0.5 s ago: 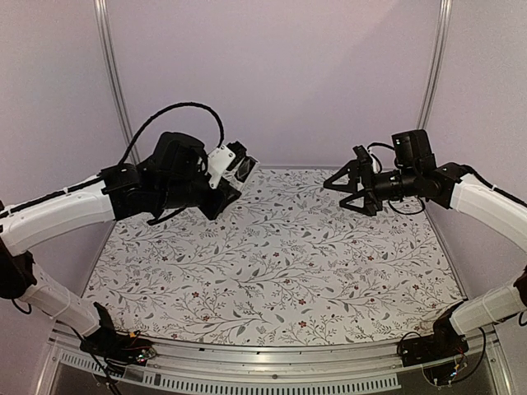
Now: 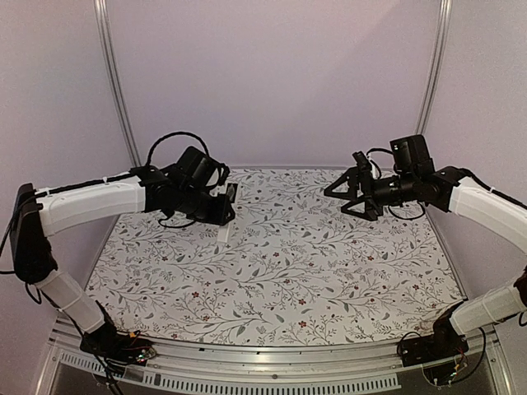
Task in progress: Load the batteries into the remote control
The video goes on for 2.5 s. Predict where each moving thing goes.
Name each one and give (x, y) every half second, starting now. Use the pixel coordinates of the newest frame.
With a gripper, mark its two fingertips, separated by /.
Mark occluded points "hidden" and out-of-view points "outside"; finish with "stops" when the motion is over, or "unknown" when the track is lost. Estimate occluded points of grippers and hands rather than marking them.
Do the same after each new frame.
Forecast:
white remote control: (227, 213) (226, 242) (233, 249) stops
robot's left gripper: (223, 215)/(232, 215) (222, 241)/(231, 241) (229, 248)/(237, 248) (219, 249)/(245, 248) (194, 184)/(226, 181) (150, 206)/(177, 196)
robot's right gripper: (325, 193)/(342, 210) (325, 201)/(342, 218) (325, 205)/(342, 221) (324, 207)/(341, 222) (327, 198)/(347, 209) (348, 207)/(370, 216)

